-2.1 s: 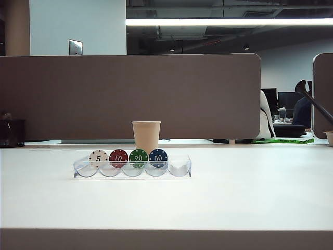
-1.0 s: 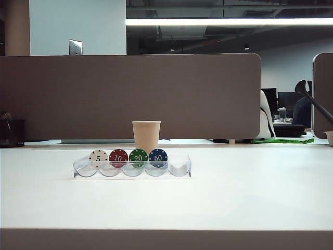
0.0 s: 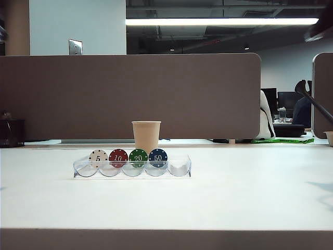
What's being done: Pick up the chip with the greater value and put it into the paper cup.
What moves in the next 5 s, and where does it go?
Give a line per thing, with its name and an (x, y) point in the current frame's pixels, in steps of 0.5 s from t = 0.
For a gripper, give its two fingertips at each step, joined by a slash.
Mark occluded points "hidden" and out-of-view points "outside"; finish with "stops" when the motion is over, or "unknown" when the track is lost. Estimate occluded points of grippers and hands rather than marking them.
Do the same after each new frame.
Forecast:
robot's left gripper: (3, 36)/(3, 36) (51, 68)/(51, 68) (52, 72)/(52, 72) (59, 44)/(59, 44) (56, 62)/(56, 62) (62, 64)/(62, 64) (68, 60)/(68, 60) (69, 59)/(69, 59) (68, 62)/(68, 62) stops
robot's right gripper: (313, 33)/(313, 33) (250, 63)/(251, 63) (240, 57)/(241, 57) (242, 75)/(242, 75) (235, 77)/(235, 77) (216, 71)/(216, 71) (195, 84)/(195, 84) (167, 103)/(167, 103) (175, 106)/(175, 106) (171, 112)/(174, 114) (165, 121)/(168, 120)

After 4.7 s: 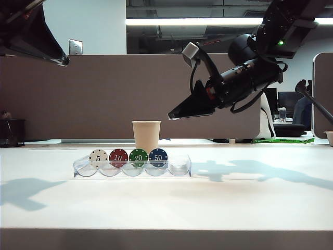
robot's right gripper: (169, 116)/(171, 116) (163, 124)/(166, 122) (162, 135)/(165, 132) (158, 143)/(161, 140) (157, 140)/(161, 135) (157, 145)/(161, 141) (156, 145)/(160, 141) (155, 151)/(160, 147) (155, 155)/(160, 150) stops

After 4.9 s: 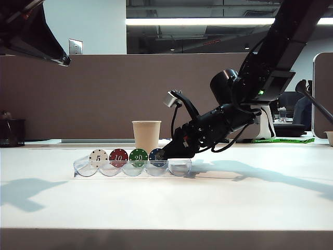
robot's right gripper: (155, 157)/(161, 153) (154, 156)/(158, 153) (154, 155)/(157, 153) (153, 153)/(155, 152) (152, 147)/(153, 146) (152, 143)/(154, 141) (160, 148)/(163, 146) (160, 158)/(163, 154) (157, 151)/(160, 146) (157, 156)/(160, 150) (157, 153)/(159, 150)

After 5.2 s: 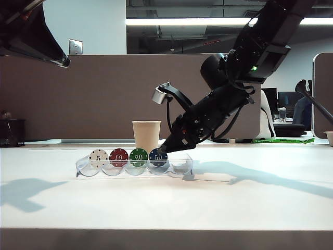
blue 50 poker chip: (158, 157) (158, 157) (154, 127) (150, 94) (147, 90) (149, 104) (149, 106) hidden hidden hidden hidden
robot's left gripper: (68, 63)/(68, 63) (68, 65)/(68, 65) (68, 65)/(68, 65) (68, 65)/(68, 65) (68, 65)/(68, 65) (68, 65)/(68, 65) (68, 65)/(68, 65) (68, 65)/(68, 65) (68, 61)/(68, 61) (55, 34)/(55, 34) (35, 11)/(35, 11)
robot's right gripper: (158, 152)/(159, 151) (158, 152)/(158, 151) (157, 140)/(157, 140) (155, 77)/(155, 77) (150, 85)/(150, 85) (150, 99)/(151, 99) (150, 101)/(151, 101) (149, 101)/(152, 101) (161, 75)/(161, 75) (219, 60)/(219, 60) (269, 50)/(269, 50)

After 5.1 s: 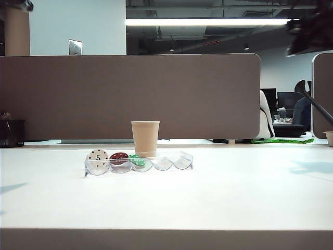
robot's left gripper: (31, 8)/(31, 8) outside outside outside outside outside outside outside outside outside outside
robot's right gripper: (287, 52)/(287, 52) outside outside outside outside outside outside outside stops

